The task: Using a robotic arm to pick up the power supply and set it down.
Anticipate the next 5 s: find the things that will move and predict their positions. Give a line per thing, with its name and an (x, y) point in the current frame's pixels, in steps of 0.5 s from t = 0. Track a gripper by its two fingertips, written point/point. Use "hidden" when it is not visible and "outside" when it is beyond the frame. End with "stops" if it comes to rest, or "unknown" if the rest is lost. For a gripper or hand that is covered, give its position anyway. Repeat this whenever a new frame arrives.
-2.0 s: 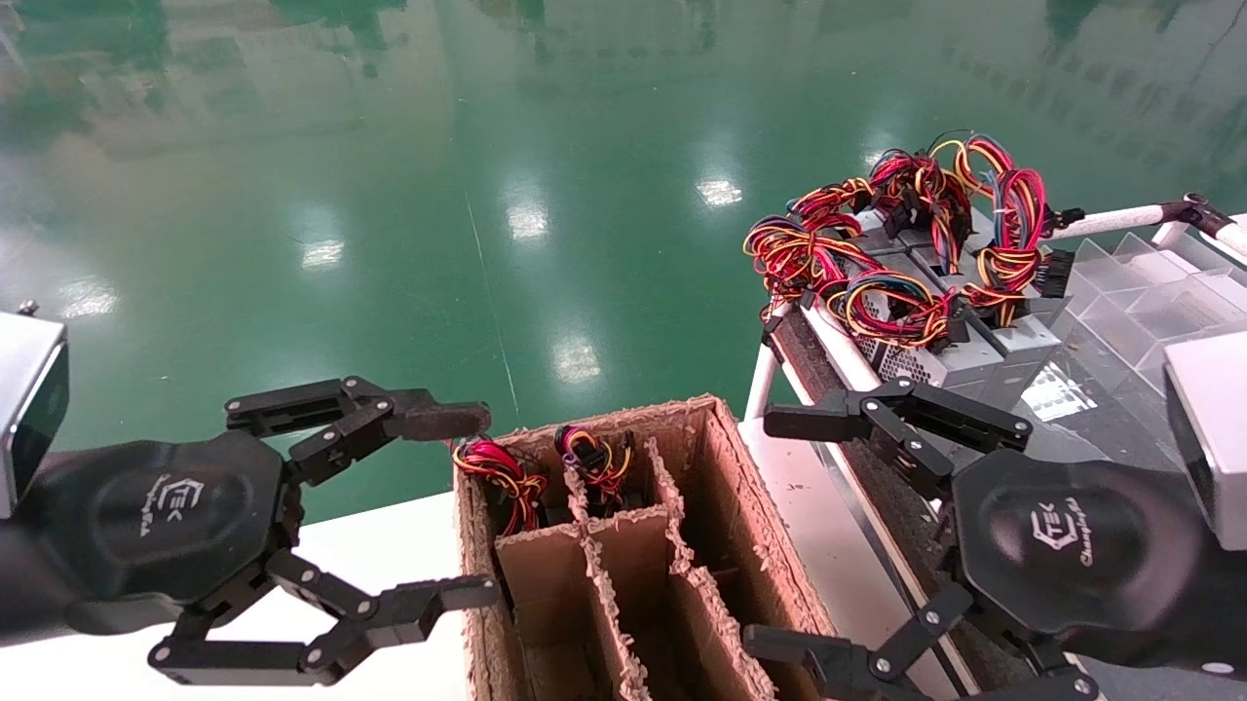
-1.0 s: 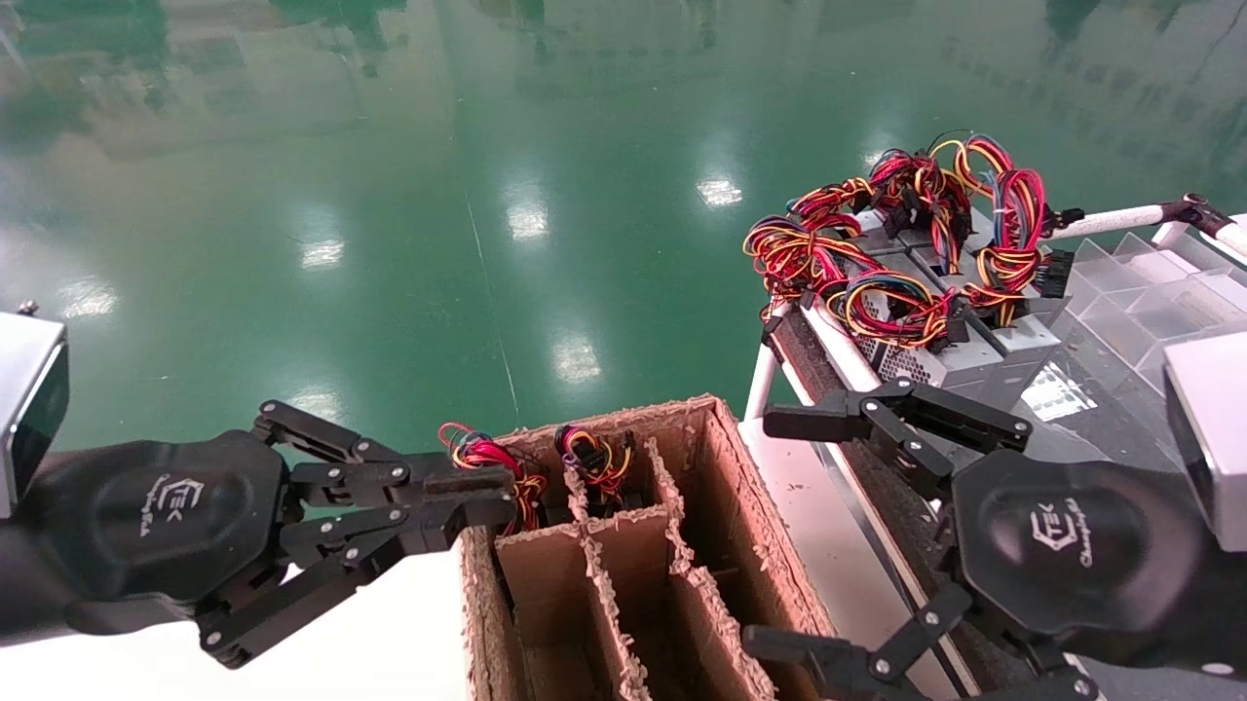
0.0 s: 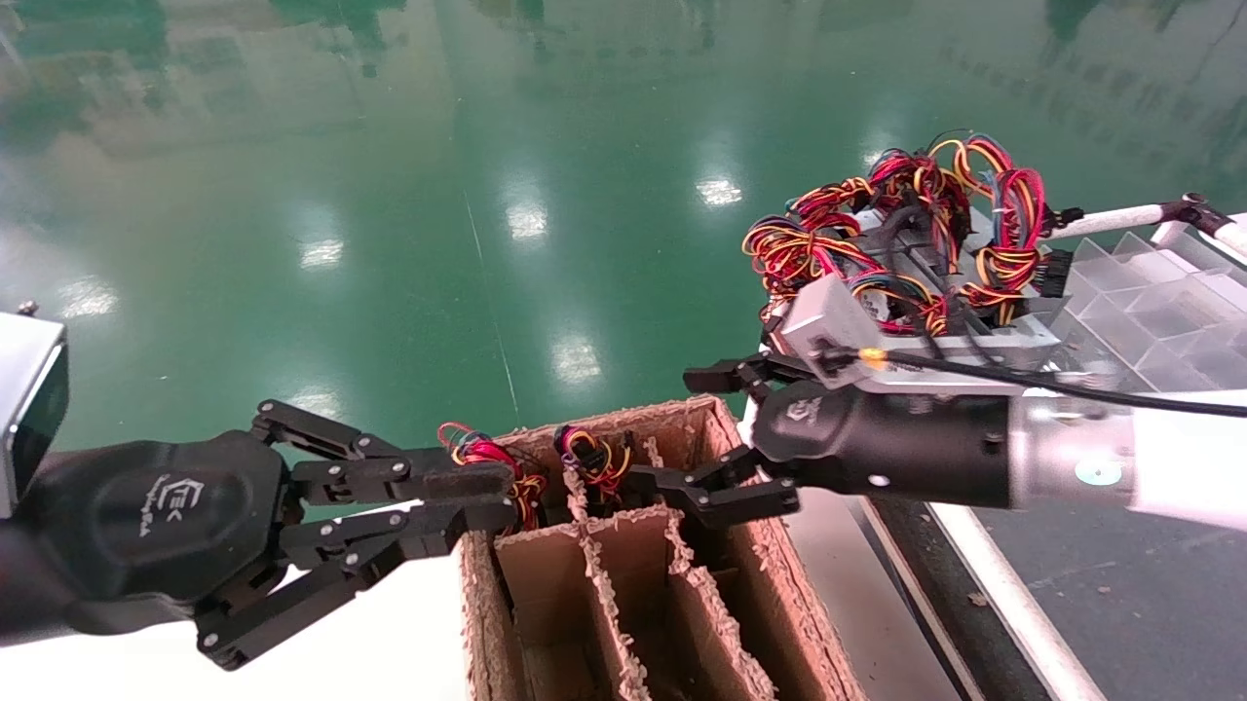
grey power supply with colored cables: (618, 510) (618, 510) (618, 510) (618, 510) (618, 510) (618, 510) (624, 488) (640, 411) (677, 324) (792, 194) (1031, 190)
robot's left gripper: (515, 504)/(515, 488) (510, 534)/(510, 461) (492, 583)/(493, 425) (474, 613)/(478, 407) stops
robot's right gripper: (640, 470)/(680, 397) (572, 480)/(615, 417) (537, 509)/(579, 441) (533, 510)/(569, 454) (545, 487)/(564, 459) (559, 468)/(566, 458) (579, 399)/(585, 391) (615, 282)/(622, 274) (679, 113)/(687, 106) outside outside

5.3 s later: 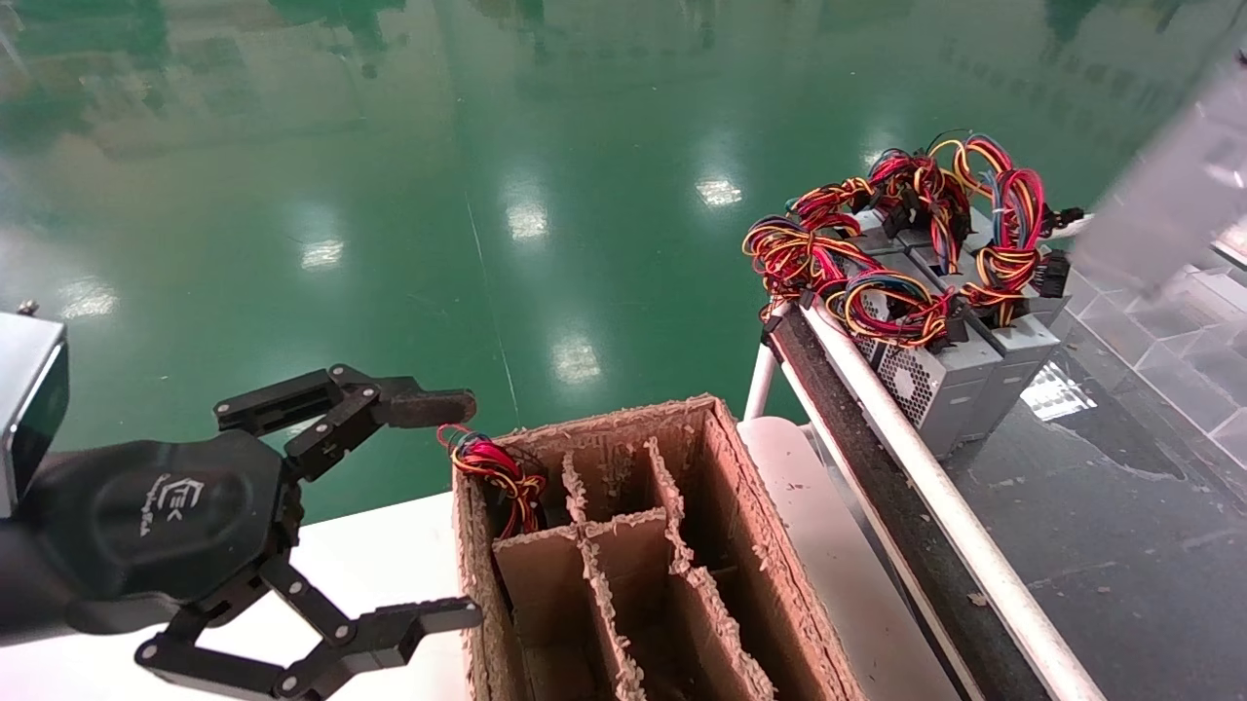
grey power supply with colored cables: (1175, 187) (1162, 259) (1150, 332) (1130, 389) (1078, 386) (1076, 354) (1054, 353) (1050, 358) stops
robot's right gripper: outside outside outside outside (1155, 211)/(1165, 209) (1111, 182)/(1121, 181) (1060, 183)/(1070, 181) (1046, 186)/(1055, 184) (1050, 183)/(1064, 180) (1081, 113)/(1114, 106) (1082, 77)/(1133, 57)

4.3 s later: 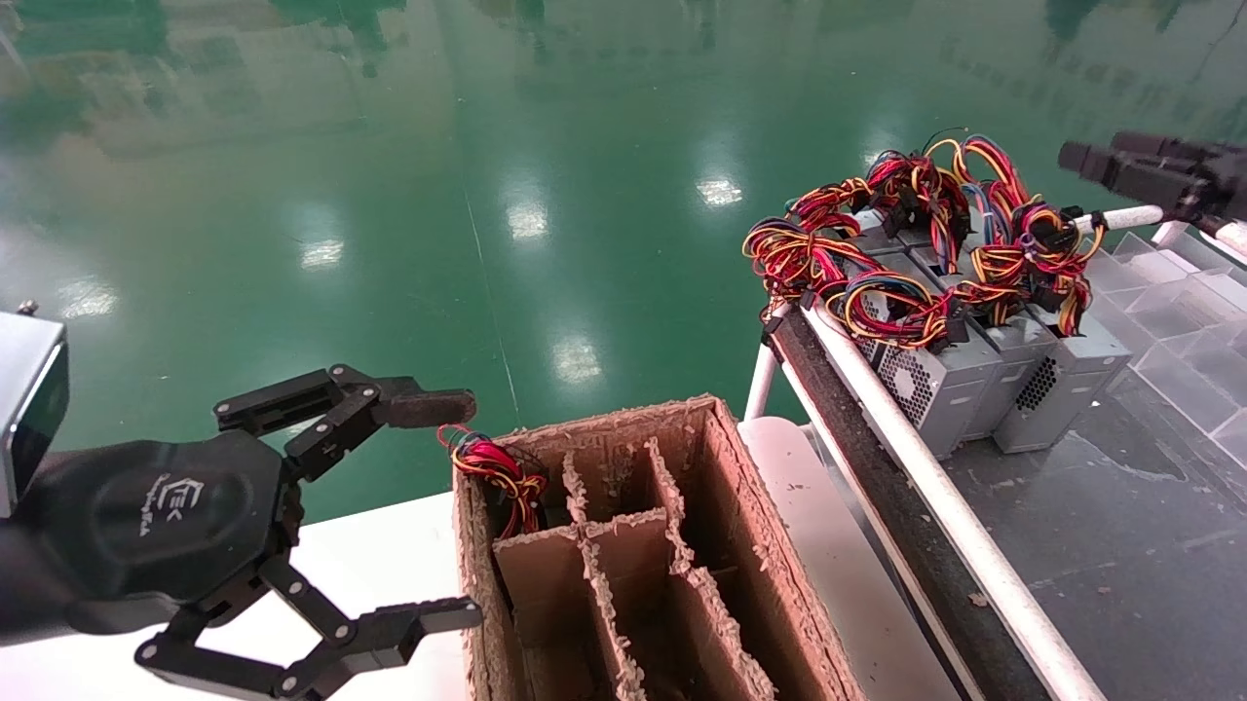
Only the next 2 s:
robot's right gripper: (1066, 155)/(1090, 149) (1099, 67)/(1143, 55) (1031, 123)/(1084, 86) (934, 228)/(979, 163) (839, 381)/(870, 280)

